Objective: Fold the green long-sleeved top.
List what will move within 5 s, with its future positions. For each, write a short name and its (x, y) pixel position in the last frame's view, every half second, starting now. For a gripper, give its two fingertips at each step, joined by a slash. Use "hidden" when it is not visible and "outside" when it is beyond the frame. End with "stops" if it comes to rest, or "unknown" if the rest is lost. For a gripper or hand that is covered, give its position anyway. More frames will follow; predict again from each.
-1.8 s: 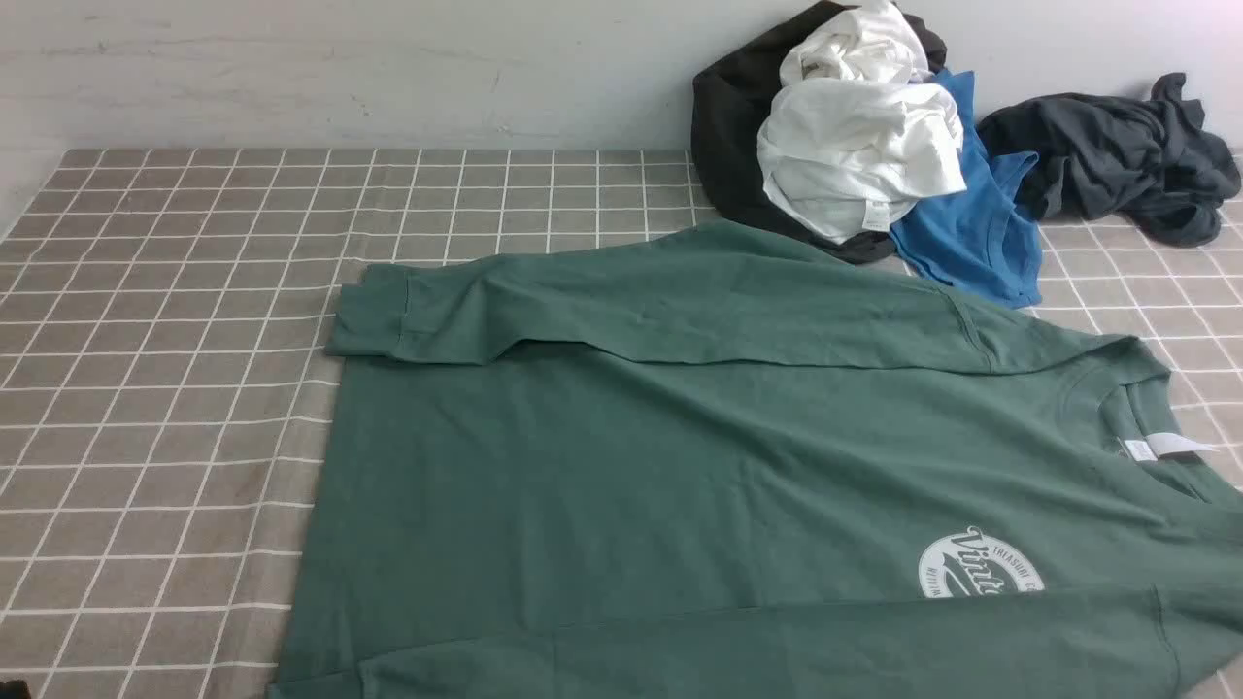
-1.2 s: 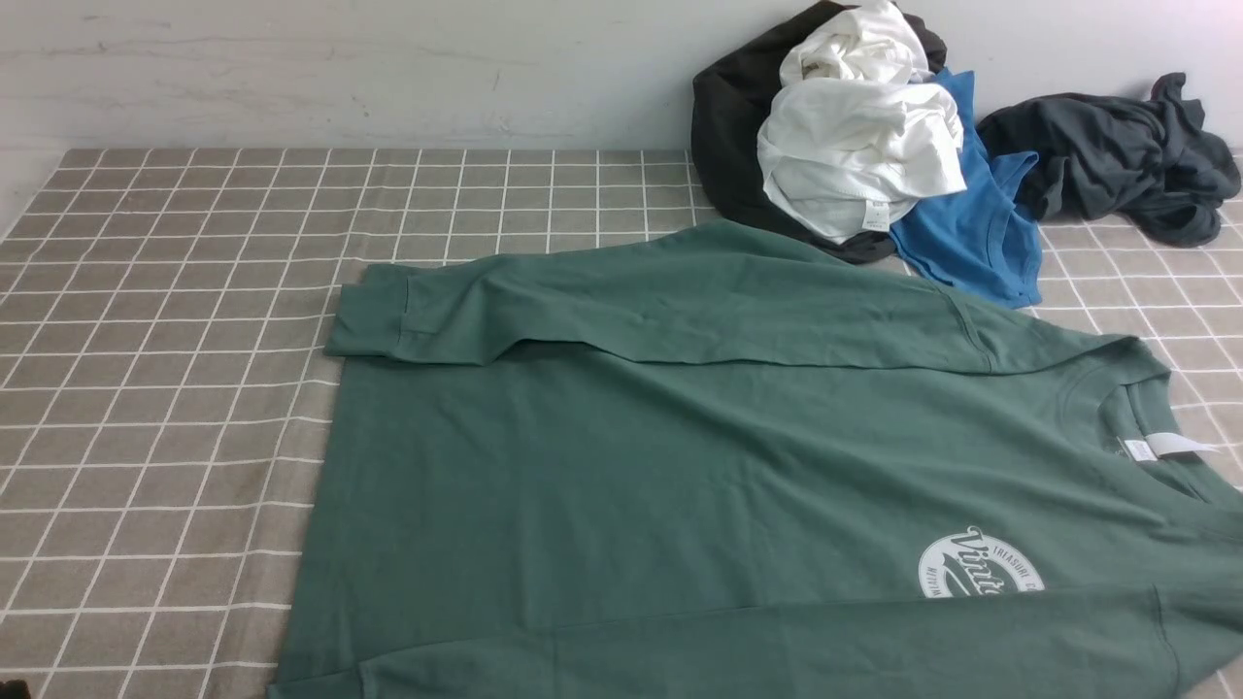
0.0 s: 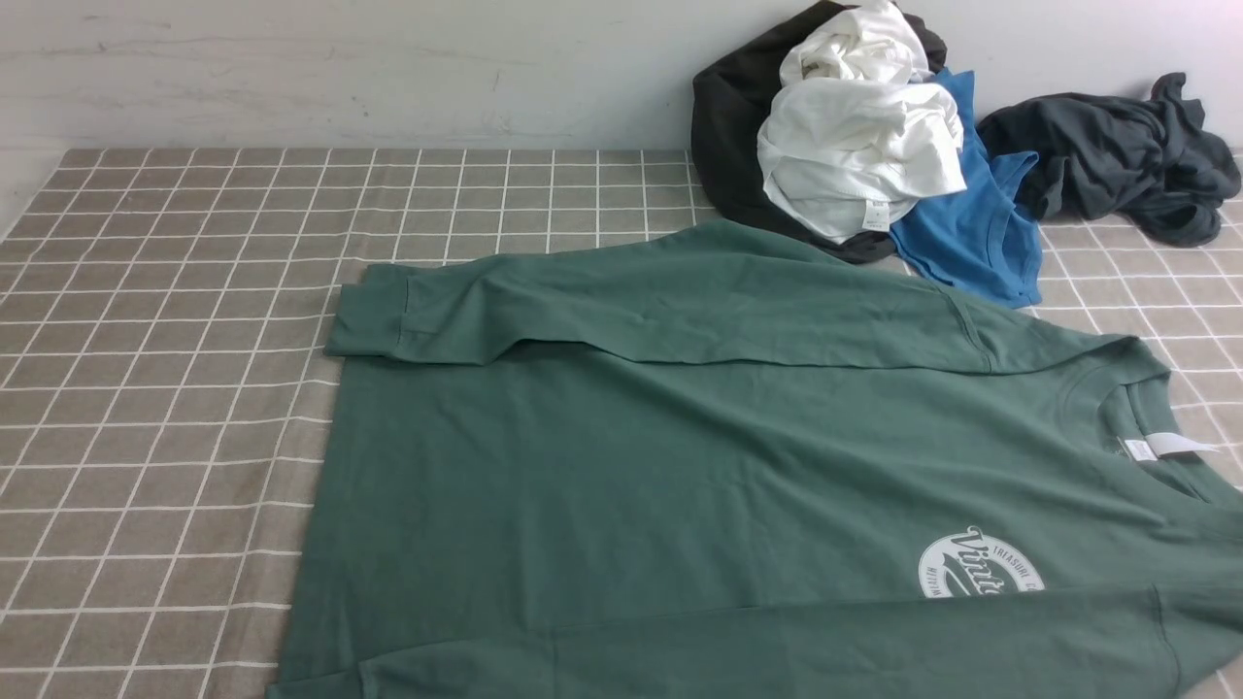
robot's left gripper: outside outside (107, 624)/(107, 624) (311, 684)/(359, 693) outside (317, 570)/(322, 571) (340, 408)/(345, 410) (318, 306)/(367, 315) (336, 355)/(353, 356) (306, 271)/(309, 271) (245, 537)/(257, 540)
robot's right gripper: outside outside outside (985, 613)/(985, 613) (975, 603)/(976, 602) stops

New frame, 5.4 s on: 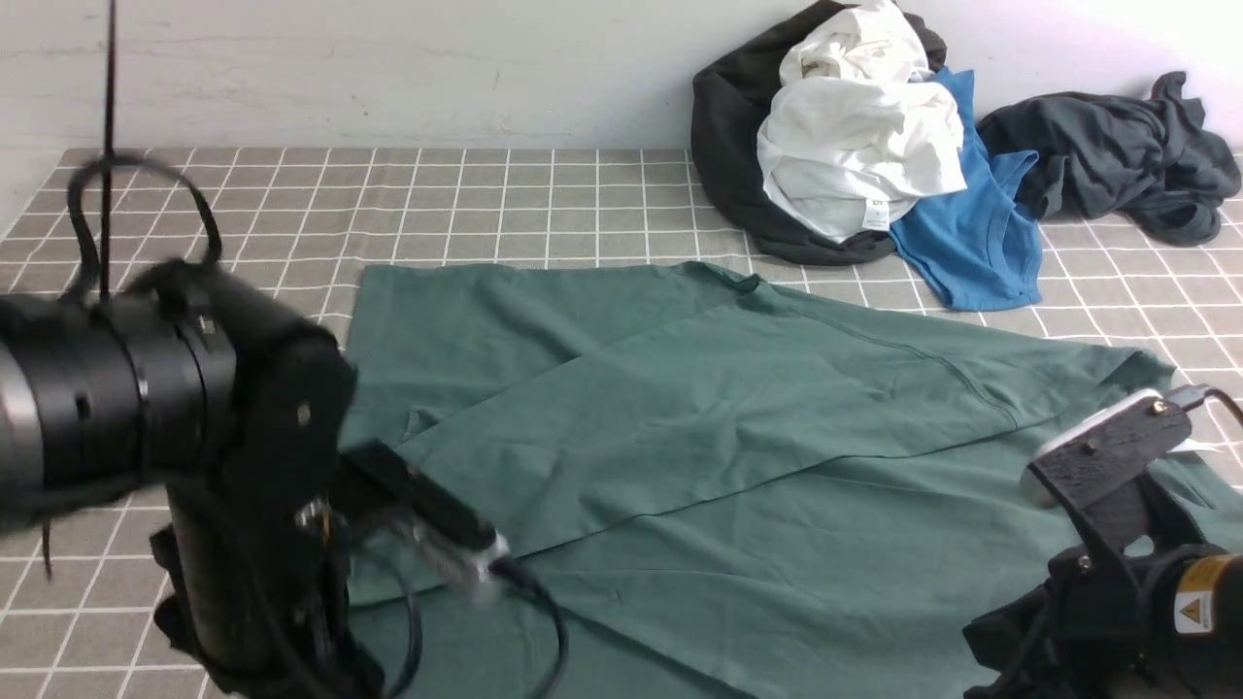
green long-sleeved top: (726, 505) (724, 506) (719, 508) (710, 511) (703, 506) (693, 489) (679, 436) (668, 420) stops
robot's left gripper: (239, 678)/outside outside outside outside outside outside (230, 261)/(234, 262) (299, 427)/(304, 429) (353, 516)/(385, 529) (357, 480)/(357, 480) (321, 509)/(364, 523)
robot's right gripper: (984, 641)/(985, 640) (965, 655)/(966, 654) (960, 657)/(961, 657) (1009, 608)/(1017, 589) outside/(1095, 651) (1102, 657)/(1102, 655) (1023, 335)/(1024, 334) (1001, 388)/(1002, 387) (971, 390)/(972, 389) (969, 388)/(970, 387) (958, 388)/(959, 387)

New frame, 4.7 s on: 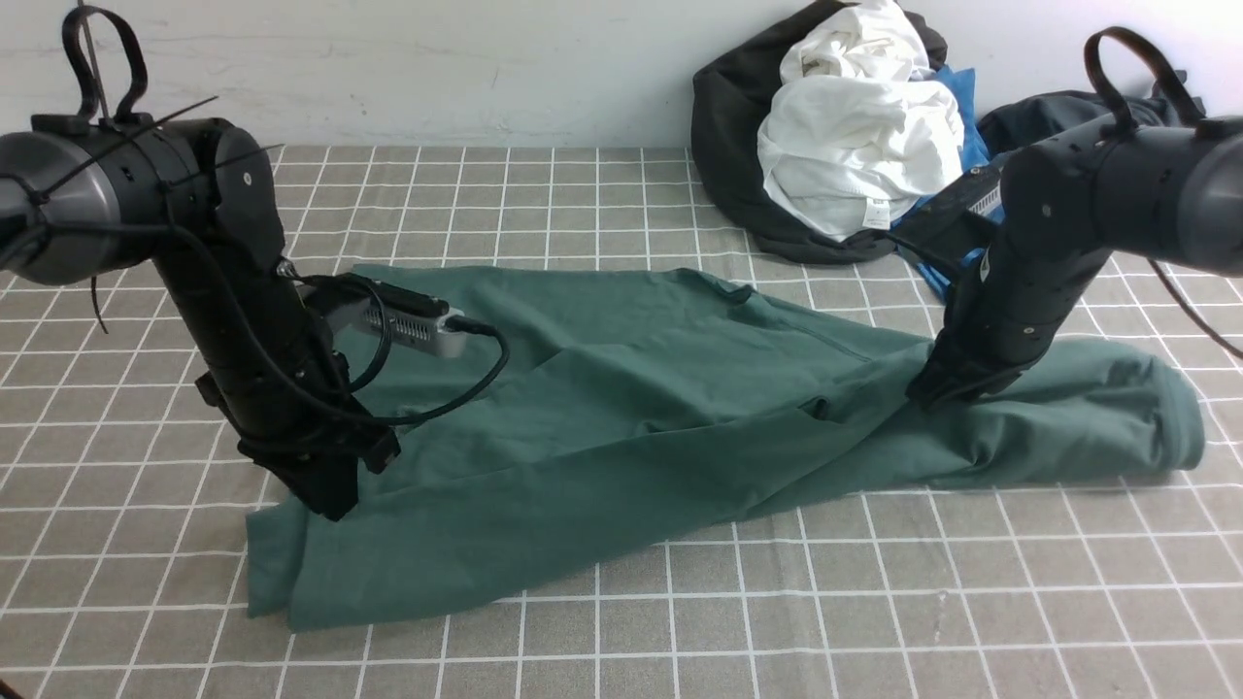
green long-sleeved top: (668, 421) (670, 415) (671, 408) (677, 396) (688, 377) (695, 365) (698, 367) (730, 370) (738, 371) (738, 361) (602, 356)
robot's left gripper: (336, 507)/(344, 511) (313, 519)/(361, 531) (325, 477)/(329, 478) (292, 229)/(295, 230) (332, 220)/(339, 222) (319, 260)/(368, 277) (358, 374)/(381, 383) (194, 196)/(206, 200) (127, 449)/(139, 454) (141, 433)/(153, 437) (127, 402)/(140, 405)
robot's right gripper: (962, 390)/(963, 389) (957, 387)/(958, 386) (957, 387)/(958, 386) (984, 340)/(986, 339) (938, 304)/(946, 298) (972, 280)/(1000, 273) (1075, 410)/(1076, 410) (1120, 419)/(1189, 420) (1153, 435)/(1228, 442) (1181, 314)/(1192, 315) (611, 180)/(621, 180)

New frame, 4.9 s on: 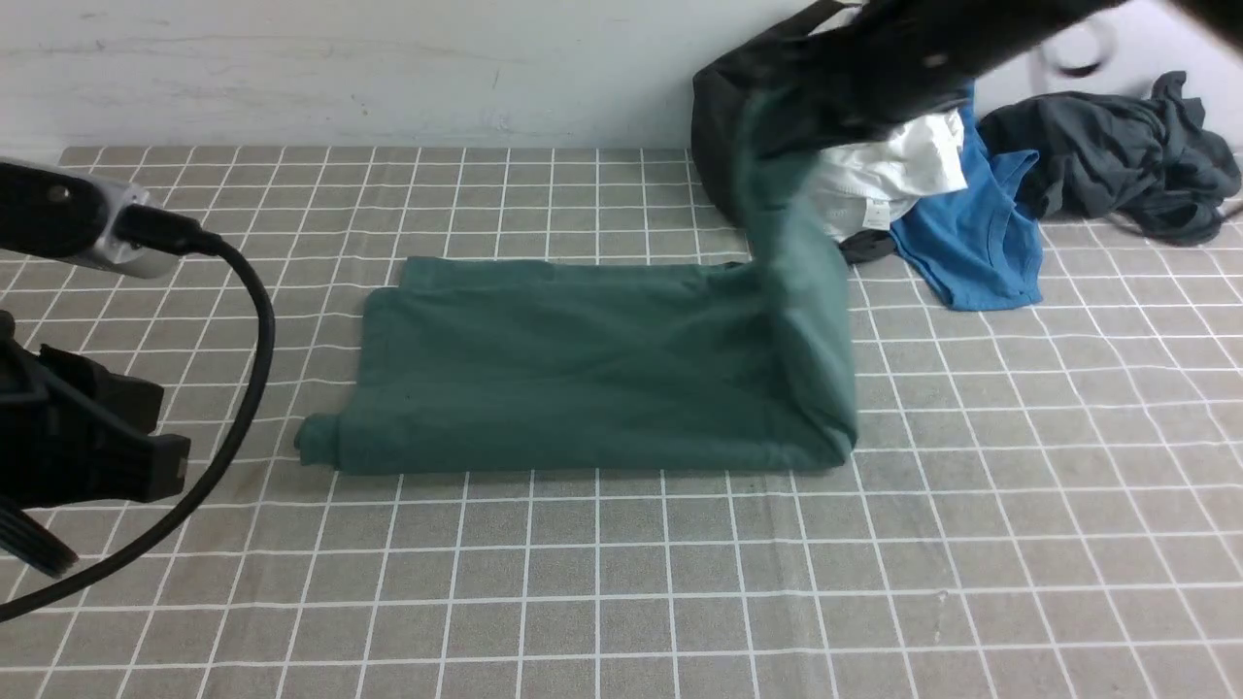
green long-sleeved top: (614, 353) (555, 365) stops
robot's left gripper: (130, 403)/(143, 406) (130, 404)/(143, 407) (161, 403)/(174, 407) outside/(13, 337) outside outside/(2, 505) stops
robot's right gripper: (761, 143)/(771, 144) (385, 284)/(419, 280) (413, 341)/(432, 334) (475, 89)/(476, 88) outside outside outside outside outside stops

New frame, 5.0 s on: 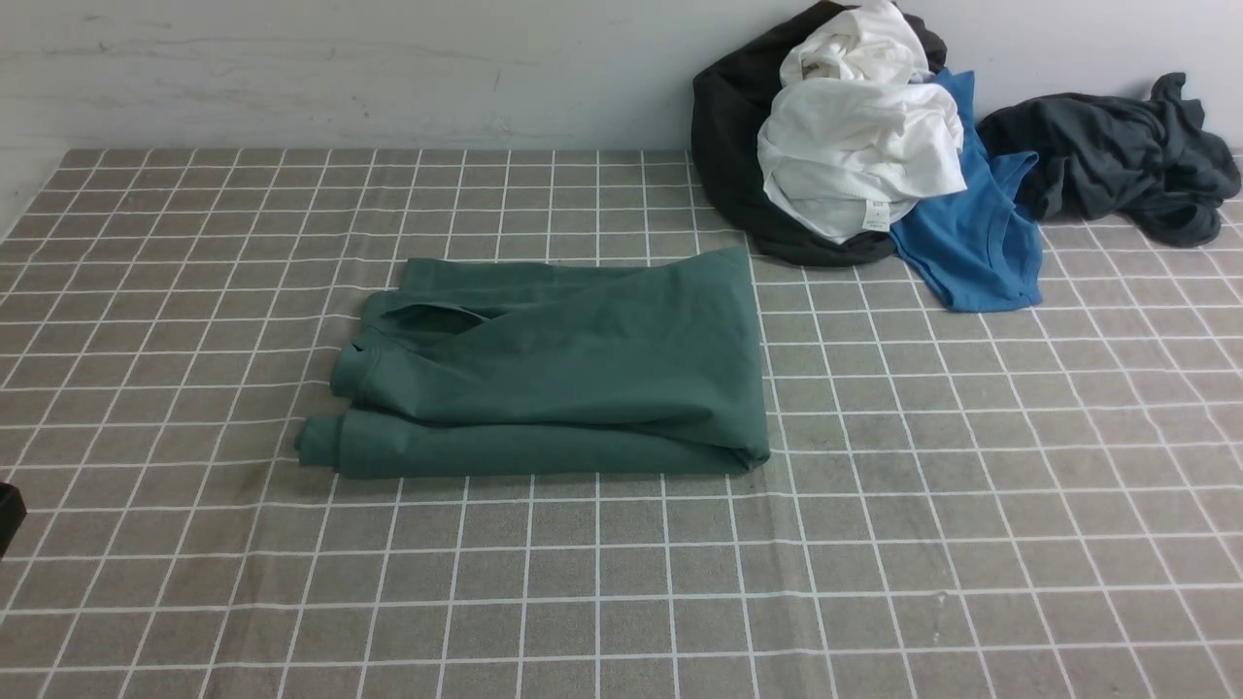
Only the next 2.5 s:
robot's left gripper: outside/(0, 505) outside/(0, 505) outside outside stops

